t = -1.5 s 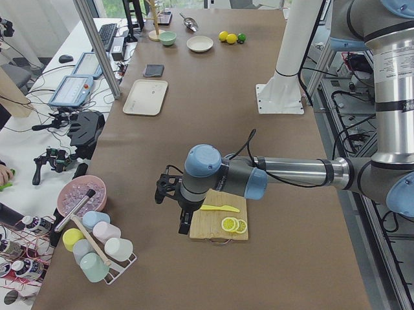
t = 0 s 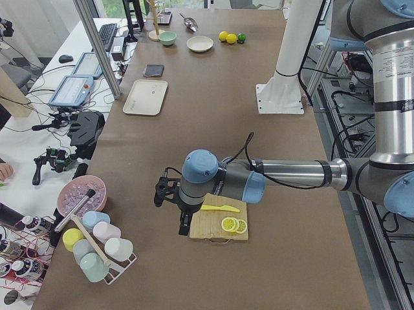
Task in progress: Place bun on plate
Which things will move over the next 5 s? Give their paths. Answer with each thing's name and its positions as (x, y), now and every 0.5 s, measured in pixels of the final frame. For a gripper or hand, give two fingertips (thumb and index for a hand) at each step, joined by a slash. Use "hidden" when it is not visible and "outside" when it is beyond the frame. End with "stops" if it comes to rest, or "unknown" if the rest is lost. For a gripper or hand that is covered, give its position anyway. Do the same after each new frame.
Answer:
cream round plate: (200, 44) (200, 44) (200, 44) (200, 44) (200, 44) (200, 44) (202, 45) (200, 47) (194, 52) (192, 60) (197, 75)
person's hand: (12, 172)/(5, 180) (12, 174)/(6, 182) (13, 175)/(7, 183) (14, 176)/(8, 184) (14, 176)/(10, 185) stops
robot's left gripper: (182, 230)/(187, 206) (180, 229)/(185, 205) (177, 228)/(183, 204) (176, 227)/(183, 203) (176, 227)/(182, 203) (176, 227)/(182, 203) (176, 226)/(182, 202) (176, 225)/(182, 201) (176, 225)/(182, 201) (174, 216)/(178, 192) (173, 193)/(176, 171)
robot's right gripper: (212, 5)/(213, 1) (209, 6)/(210, 1) (200, 15)/(200, 10) (196, 30)/(195, 26) (200, 37)/(199, 33) (202, 41)/(201, 36) (201, 40)/(201, 40) (200, 40)/(200, 40) (192, 41)/(192, 40) (193, 57)/(193, 57) (198, 74)/(198, 74)

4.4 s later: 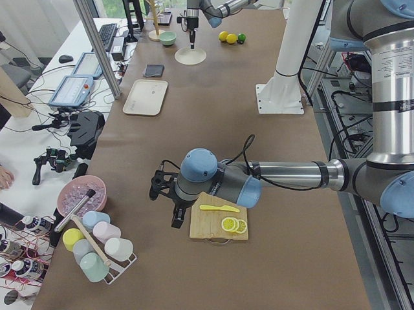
cream round plate: (190, 56) (195, 71) (200, 86) (204, 94) (207, 97) (209, 99) stops
pale bun: hidden hidden (200, 180) (200, 180) (200, 180) (200, 180) (200, 180) (200, 180) (199, 176) (198, 170) (194, 144)
person's hand: (14, 178)/(10, 185) (15, 178)/(12, 186) (16, 178)/(13, 186) (13, 179)/(11, 187) (8, 180)/(6, 188) (3, 182)/(2, 189) outside outside outside outside outside
robot's left gripper: (175, 221)/(180, 197) (172, 198)/(176, 176) (174, 182)/(177, 162) (178, 173)/(182, 156) (182, 173)/(187, 156) (188, 178)/(194, 162) (196, 184)/(201, 168) (199, 186)/(204, 173) (198, 185)/(202, 176) (199, 174)/(200, 172) (189, 149)/(190, 147)
robot's right gripper: (192, 51)/(192, 51) (197, 70)/(197, 70) (202, 81)/(202, 81) (209, 87)/(209, 87) (211, 89)/(212, 89) (207, 86)/(209, 82) (201, 78)/(203, 74) (198, 75)/(201, 72) (198, 74)/(201, 71) (196, 70)/(199, 67) (193, 56)/(198, 53)

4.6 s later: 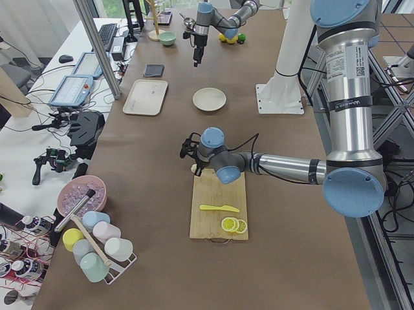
pale bun: (197, 169) (193, 136) (190, 104) (206, 92) (209, 95) (212, 97) (215, 99) stops
robot's left gripper: (198, 170)/(199, 168) (186, 137)/(187, 135) (191, 105)/(191, 104) (206, 94)/(206, 93) (217, 97)/(217, 94) (217, 101)/(217, 98) (215, 103)/(215, 99) (214, 105)/(214, 96) (206, 99)/(207, 88) (183, 104)/(184, 93) (164, 125)/(164, 112)
robot's right gripper: (195, 67)/(198, 64) (193, 54)/(198, 50) (197, 44)/(200, 39) (199, 41)/(201, 35) (199, 39)/(201, 34) (199, 38)/(201, 33) (199, 37)/(201, 33) (199, 38)/(201, 33) (199, 37)/(201, 32) (202, 31)/(203, 26) (207, 17)/(206, 12)

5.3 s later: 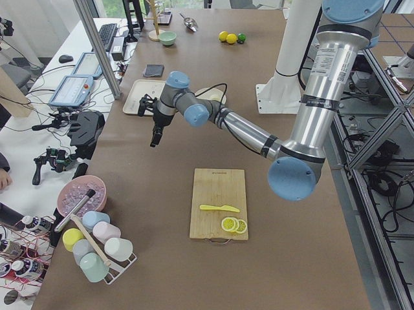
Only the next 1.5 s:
robot's left gripper: (152, 146)/(155, 132) (148, 193)/(156, 174) (177, 226)/(182, 203) (182, 231)/(185, 206)

